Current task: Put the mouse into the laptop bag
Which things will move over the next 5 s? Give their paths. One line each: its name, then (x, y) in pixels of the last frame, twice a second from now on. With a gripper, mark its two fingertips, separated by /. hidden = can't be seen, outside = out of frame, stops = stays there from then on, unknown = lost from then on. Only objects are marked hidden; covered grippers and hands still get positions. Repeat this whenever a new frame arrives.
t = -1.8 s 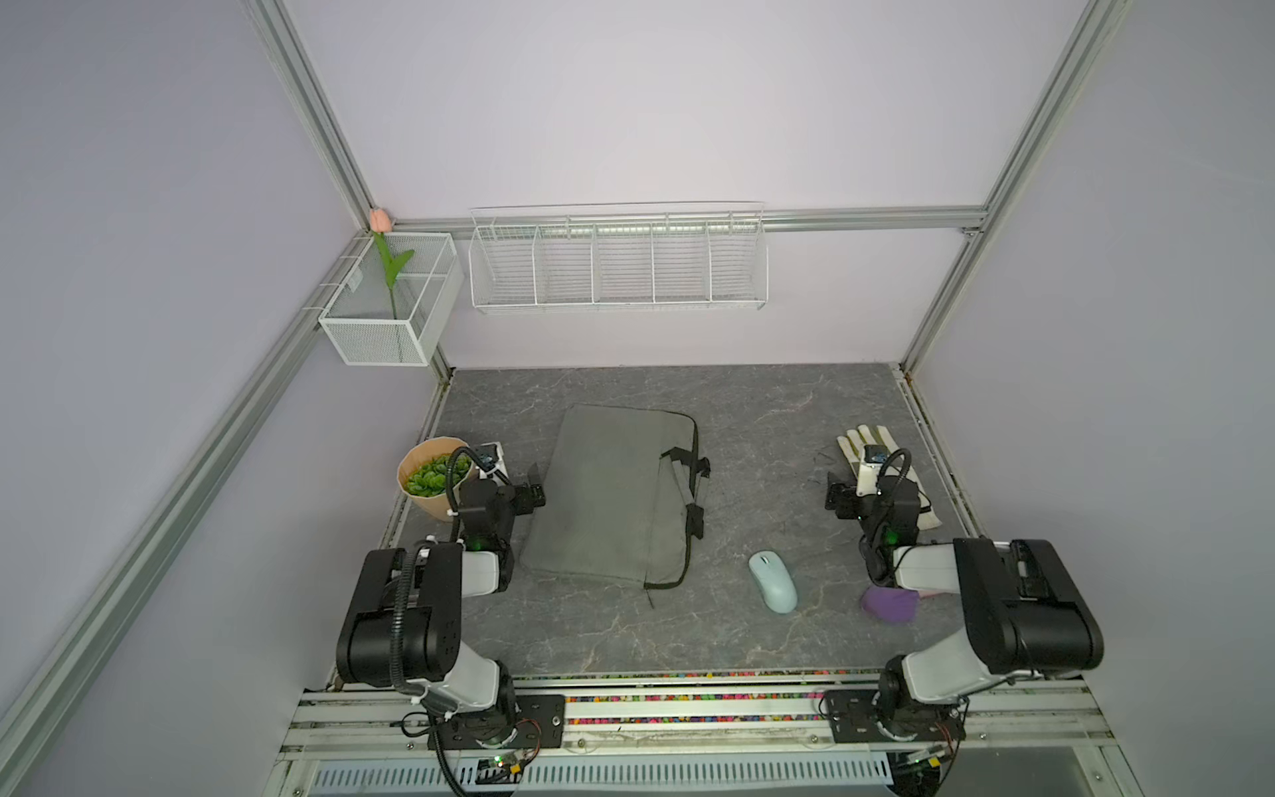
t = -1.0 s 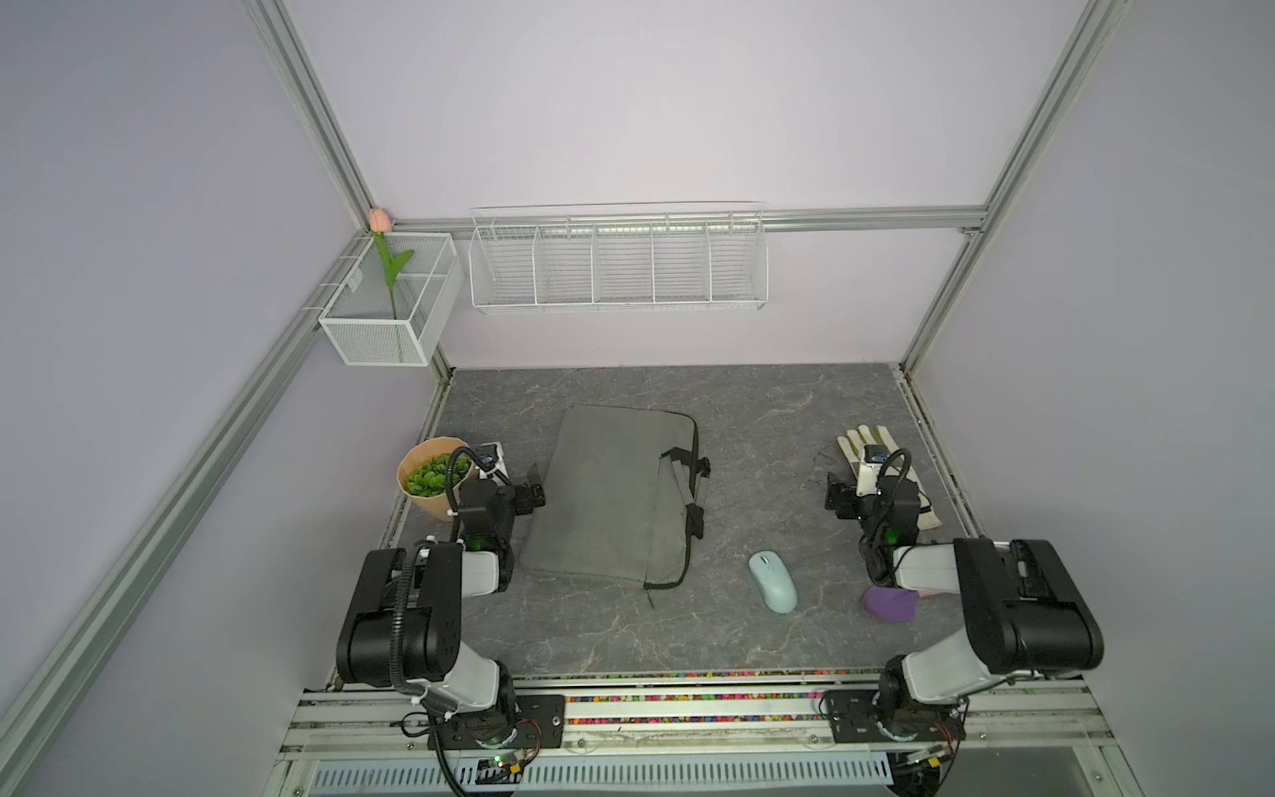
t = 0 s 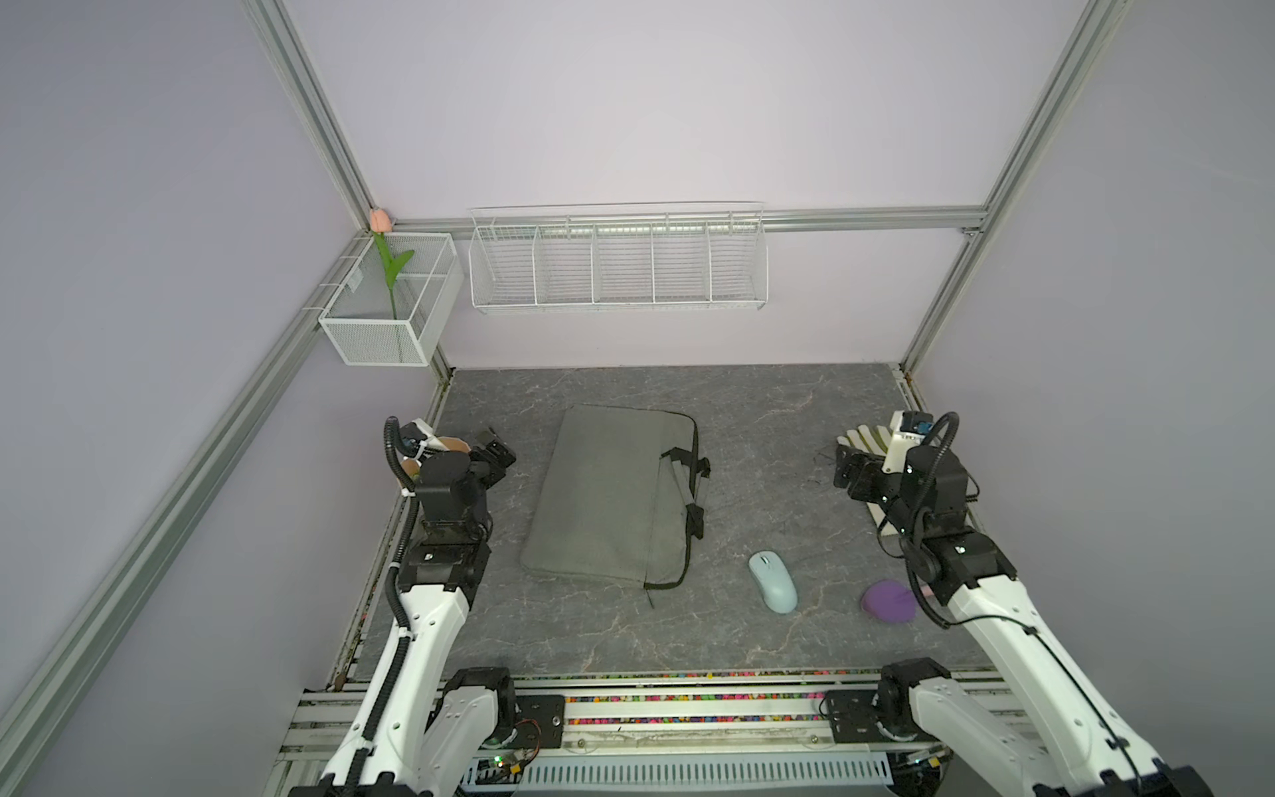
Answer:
robot's left gripper: (444, 460)/(488, 425) (546, 491)/(589, 474) (574, 528)/(584, 524) (584, 536)/(585, 535) (580, 525)/(582, 524) (583, 522)/(584, 521) (582, 524)/(584, 523) (581, 526)/(582, 525) (584, 514)/(585, 514) (587, 518)/(588, 517) (593, 546)/(594, 545)
robot's right gripper: (839, 447)/(885, 457) (775, 503)/(791, 502) (703, 574)/(713, 566) (647, 604)/(662, 590) (640, 603)/(654, 593) (645, 584)/(659, 577) (646, 581)/(652, 578) (651, 580)/(654, 579) (672, 575)/(674, 575) (656, 583)/(657, 582) (620, 601)/(622, 600)

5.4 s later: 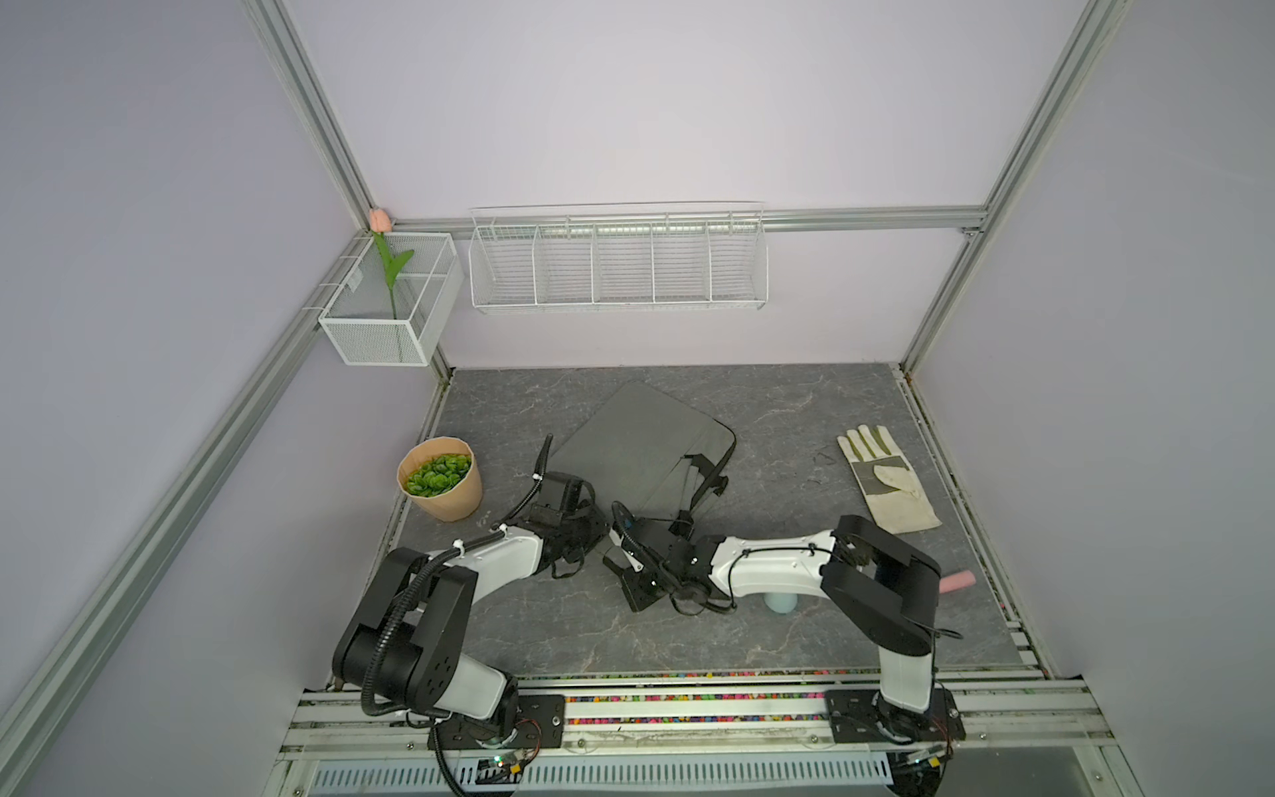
grey laptop bag: (630, 472) (630, 472) (629, 473) (622, 490) (622, 489) (622, 488) (619, 490) (613, 494) (613, 495) (622, 487) (631, 475)
robot's left gripper: (603, 532)/(603, 531) (601, 534)/(602, 533) (600, 530)/(600, 529) (592, 526)/(593, 525) (602, 556)/(603, 555) (586, 564)/(587, 562) (578, 560)/(579, 559) (620, 517)/(622, 516) (641, 541)/(642, 541) (646, 528)/(647, 527) (660, 508)/(661, 507)
robot's right gripper: (625, 588)/(627, 587) (657, 568)/(659, 567) (676, 543)/(677, 542) (637, 578)/(639, 577) (641, 570)/(643, 569) (691, 536)/(693, 535) (715, 517)/(717, 517) (687, 548)/(689, 547) (714, 542)/(716, 541) (736, 512)/(738, 512) (733, 493)/(752, 493)

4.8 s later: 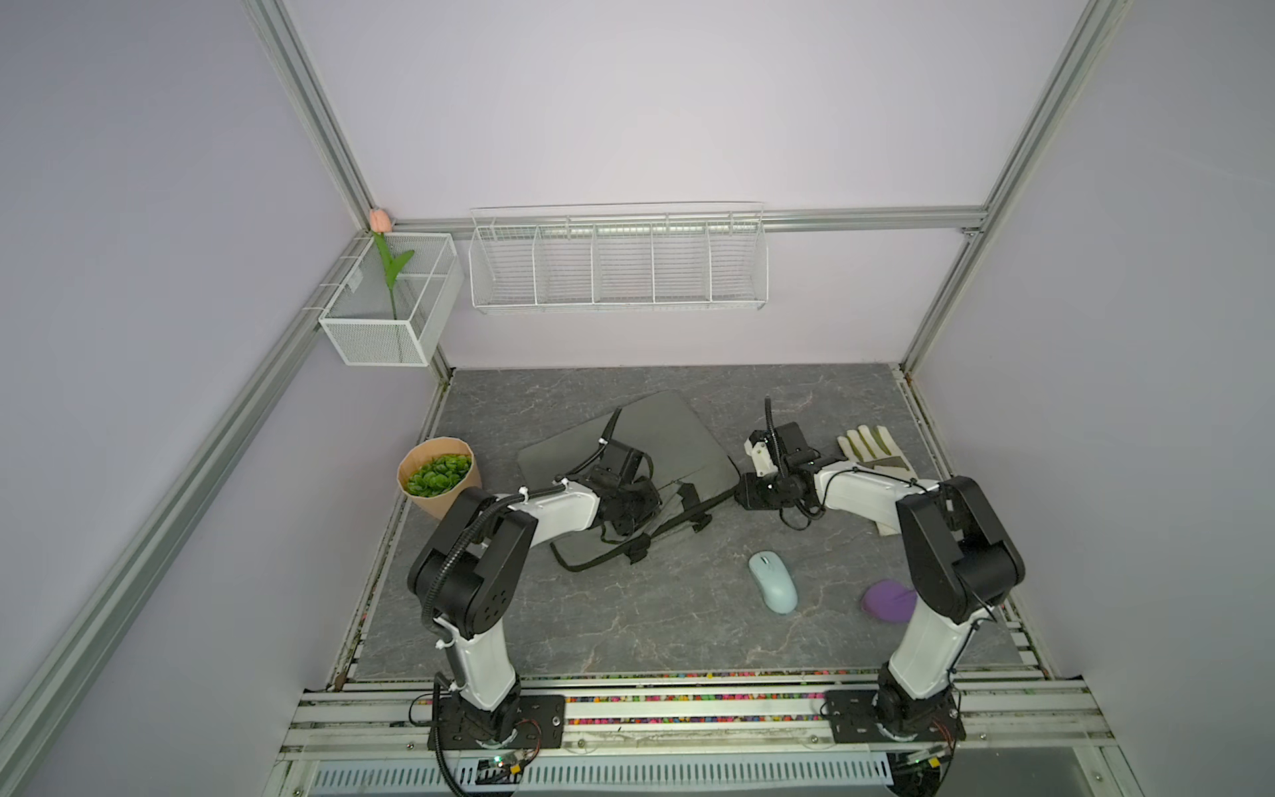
robot's left gripper: (656, 513)/(657, 512) (646, 497)/(647, 497) (551, 511)/(560, 504) (560, 528)/(568, 522) (576, 530)/(581, 527) (584, 527)/(588, 524) (576, 544)/(597, 529) (568, 545)/(613, 526) (581, 530)/(629, 524) (597, 517)/(638, 521) (619, 505)/(621, 505)
robot's right gripper: (735, 498)/(748, 497) (739, 487)/(755, 487) (665, 549)/(684, 541) (633, 545)/(658, 536) (636, 546)/(662, 538) (648, 536)/(655, 534) (656, 526)/(658, 526) (657, 510)/(659, 510) (652, 506)/(654, 505) (647, 499)/(649, 499) (648, 496)/(652, 496)

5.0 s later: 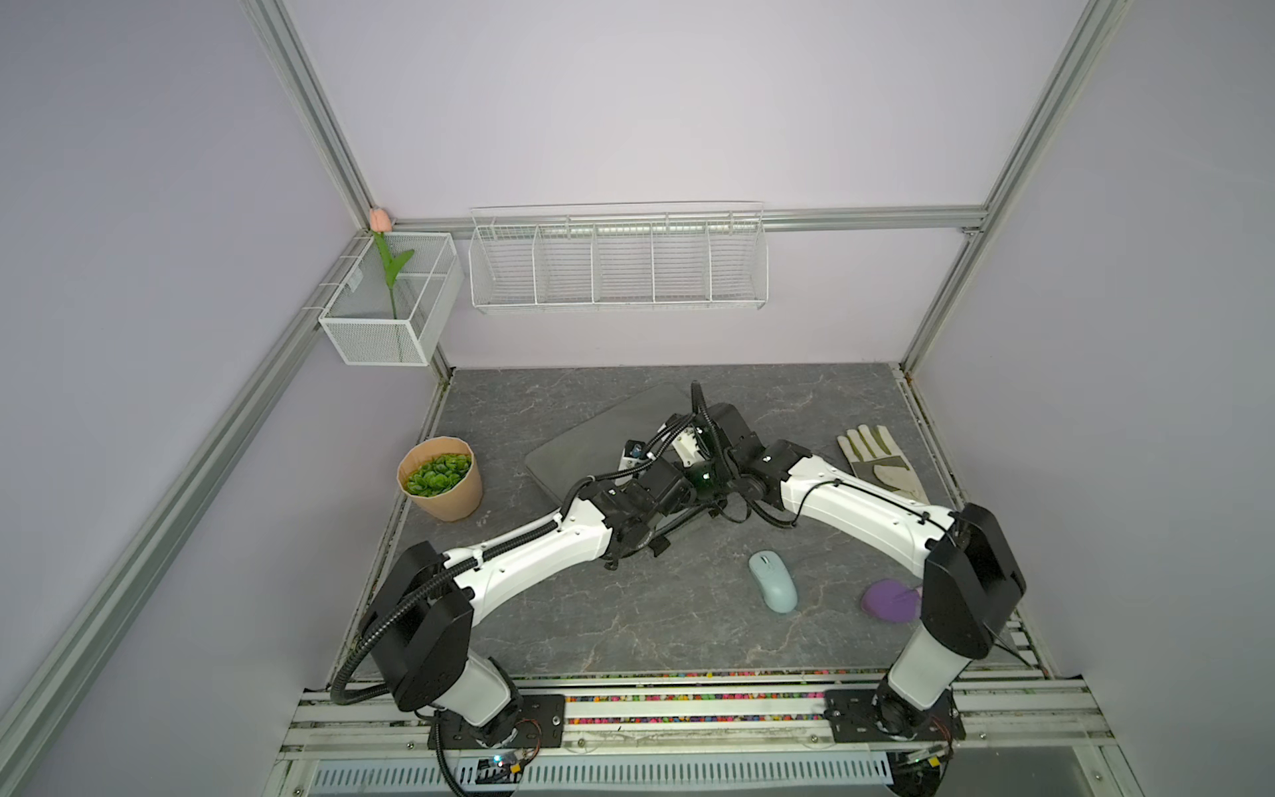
light blue computer mouse: (773, 582) (773, 582) (773, 582) (772, 582) (767, 579) (750, 570) (709, 546) (670, 527) stops
robot's right gripper: (648, 496)/(652, 496) (677, 500)/(713, 495) (758, 544)/(809, 539) (770, 583)/(823, 576) (752, 593)/(795, 584) (742, 586)/(770, 579) (688, 550)/(714, 540) (652, 539)/(678, 530) (649, 542)/(689, 529) (655, 559)/(690, 538) (652, 545)/(672, 531)

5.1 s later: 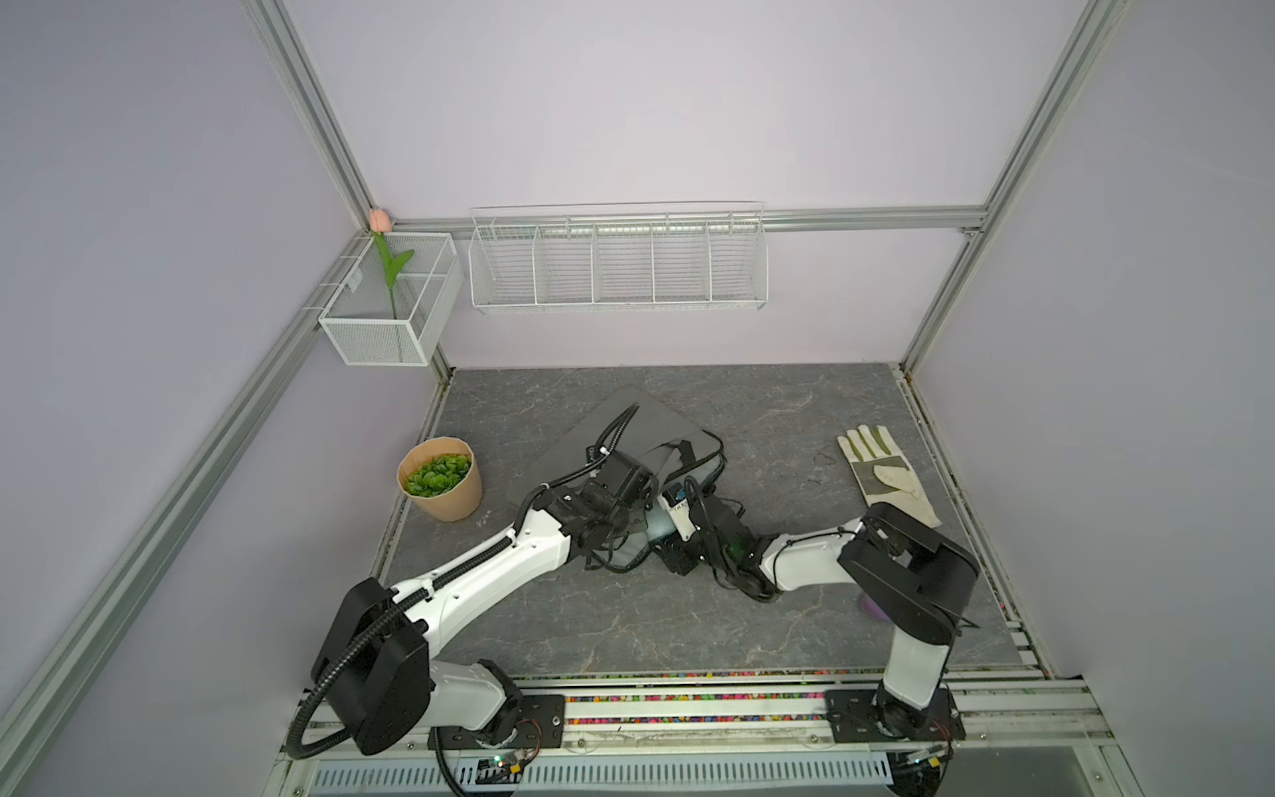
light blue computer mouse: (661, 524) (650, 528) (637, 531) (637, 534) (635, 536) (632, 534) (630, 532) hidden hidden hidden hidden
robot's right gripper: (651, 543)/(671, 529) (628, 543)/(644, 528) (601, 541)/(625, 517) (632, 545)/(656, 528) (658, 524)/(659, 524) (614, 534)/(615, 534) (645, 532)/(646, 532) (622, 499)/(624, 499) (605, 508)/(606, 508) (594, 532)/(596, 532) (616, 529)/(618, 529)

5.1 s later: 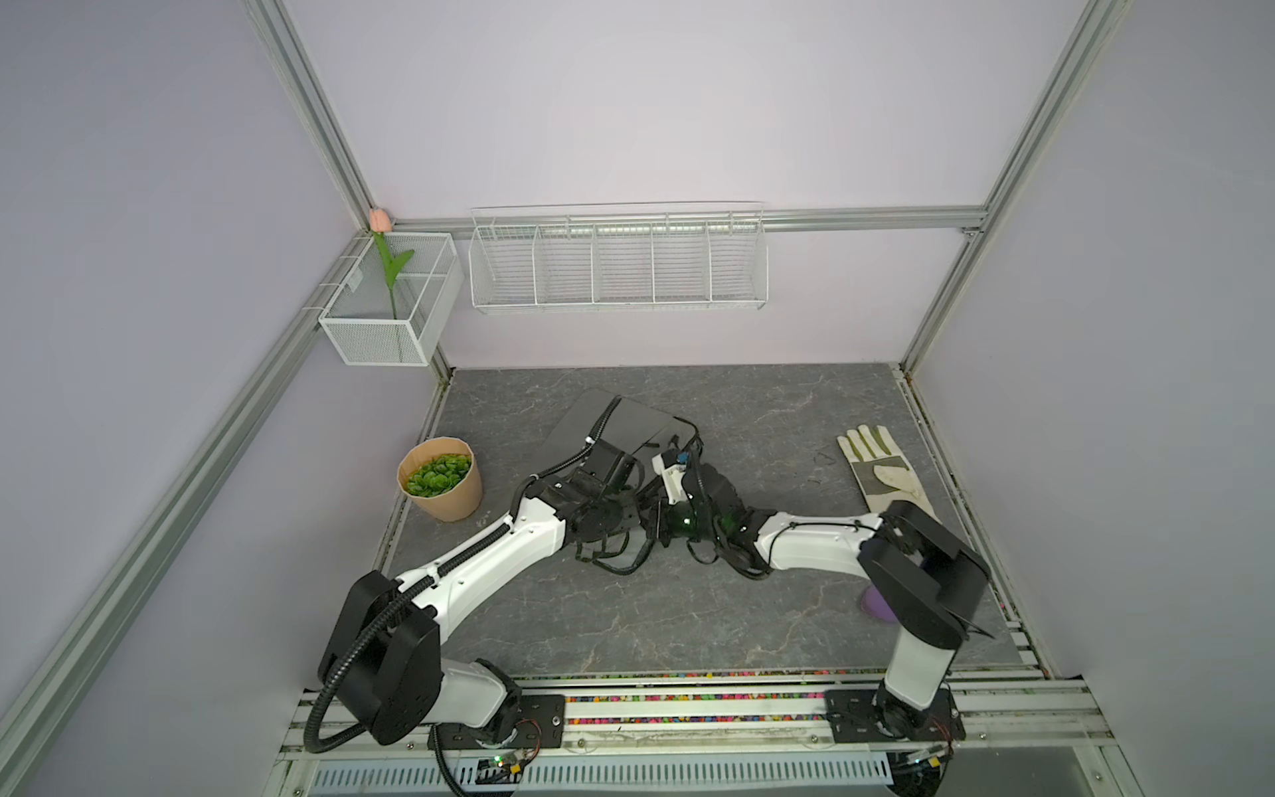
robot's left gripper: (624, 517)/(625, 516) (628, 512)/(629, 512) (631, 501)/(648, 494) (656, 417)/(668, 413) (670, 416)/(678, 413) stops
robot's right gripper: (629, 513)/(631, 513) (691, 494)/(693, 494) (715, 465)/(719, 466) (715, 435)/(731, 439) (716, 428)/(728, 429) (704, 444)/(720, 443) (705, 438)/(717, 436) (704, 442)/(706, 442) (716, 462)/(718, 462) (706, 447)/(722, 443) (702, 440)/(708, 438)

